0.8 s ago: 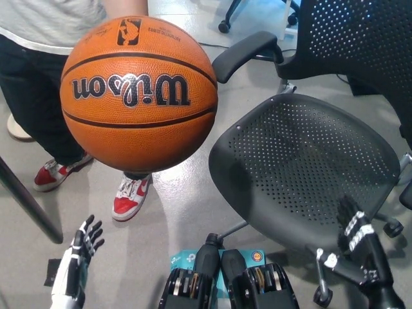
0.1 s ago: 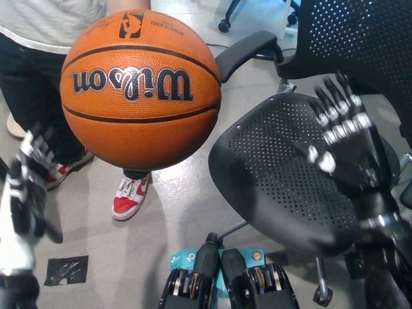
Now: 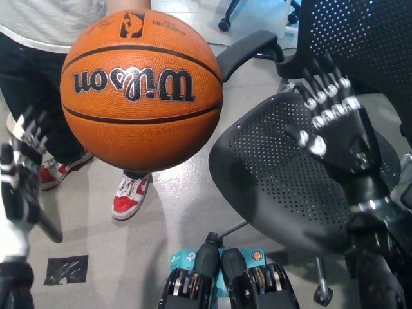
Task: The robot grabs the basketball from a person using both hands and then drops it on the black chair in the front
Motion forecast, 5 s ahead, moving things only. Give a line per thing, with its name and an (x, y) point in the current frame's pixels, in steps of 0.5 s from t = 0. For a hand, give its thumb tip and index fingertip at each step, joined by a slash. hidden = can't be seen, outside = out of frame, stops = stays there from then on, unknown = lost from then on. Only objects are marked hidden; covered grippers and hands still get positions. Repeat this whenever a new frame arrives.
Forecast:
orange basketball: (142, 91) (136, 93) (139, 98) (140, 104) (139, 110) (137, 123) (144, 130) (165, 109) (212, 64) (280, 33) (327, 42)
left robot hand: (6, 144)/(31, 106) (0, 112)/(16, 71) (2, 100)/(27, 64) (8, 96)/(37, 61) (16, 98)/(44, 63) (41, 104)/(56, 75) (70, 110)/(73, 88) (97, 89)/(95, 68) (145, 37)/(136, 26) (216, 0)/(202, 0) (280, 0)/(264, 2)
right robot hand: (286, 129)/(327, 54) (246, 97)/(278, 33) (228, 96)/(258, 31) (214, 96)/(241, 29) (207, 99)/(225, 38) (200, 111)/(209, 64) (197, 115)/(211, 73) (216, 93)/(237, 52) (272, 40)/(295, 19) (344, 0)/(366, 0) (393, 1)/(405, 0)
person's hand: outside outside outside outside outside outside outside outside outside (156, 113)/(121, 140) (100, 91)/(77, 105)

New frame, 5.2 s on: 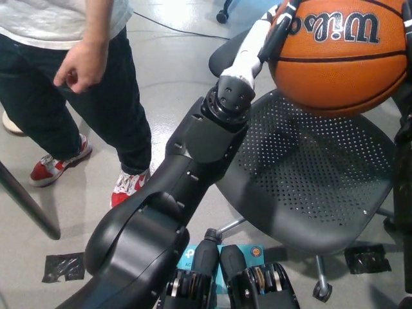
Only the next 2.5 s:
orange basketball: (339, 50) (336, 66) (348, 108) (330, 122) (329, 109) (335, 127)
left robot hand: (299, 0)/(283, 3) (301, 19)/(279, 31) (276, 6)/(259, 17) (274, 17)/(261, 21) (236, 93)/(234, 82) (147, 174)/(147, 160)
right robot hand: (406, 1)/(411, 0) (398, 26)/(411, 13) outside outside outside (331, 202)/(373, 161)
person's hand: (72, 77)/(56, 84) (79, 73)/(94, 81) (88, 62)/(103, 70) (70, 66)/(84, 77) (67, 74)/(80, 85) (77, 77)/(89, 86)

